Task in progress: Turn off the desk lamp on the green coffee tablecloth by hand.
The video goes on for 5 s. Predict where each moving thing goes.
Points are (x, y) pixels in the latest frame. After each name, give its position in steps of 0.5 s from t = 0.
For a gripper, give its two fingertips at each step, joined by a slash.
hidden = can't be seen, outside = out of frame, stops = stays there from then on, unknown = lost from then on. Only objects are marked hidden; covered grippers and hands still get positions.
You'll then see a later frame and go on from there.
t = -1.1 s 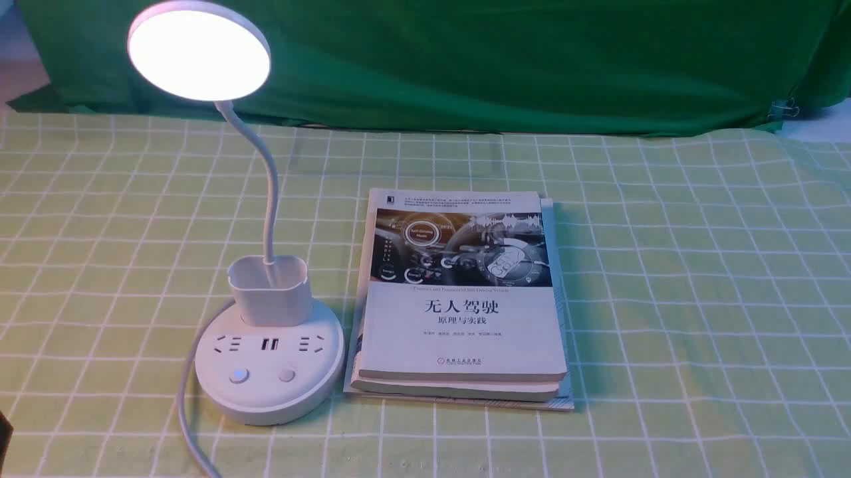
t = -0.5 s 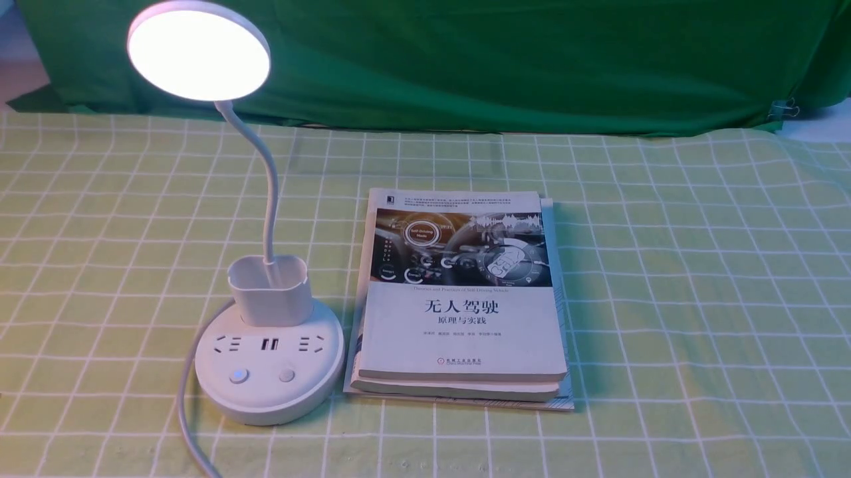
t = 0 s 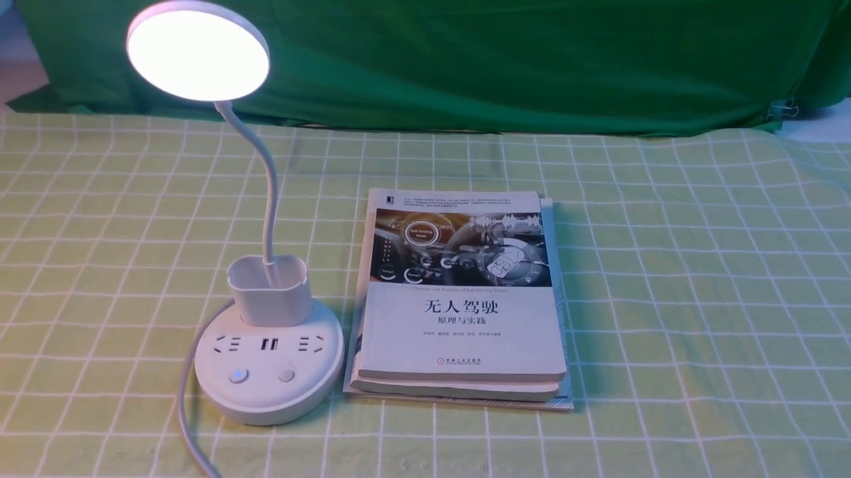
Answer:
robot's left gripper: outside (203, 369)/(204, 369) (280, 378)/(280, 378) (294, 384)/(294, 384) (268, 367)/(268, 367) (169, 315)/(169, 315) (144, 390)/(145, 390) outside outside (4, 438)/(5, 438) (4, 438)/(5, 438)

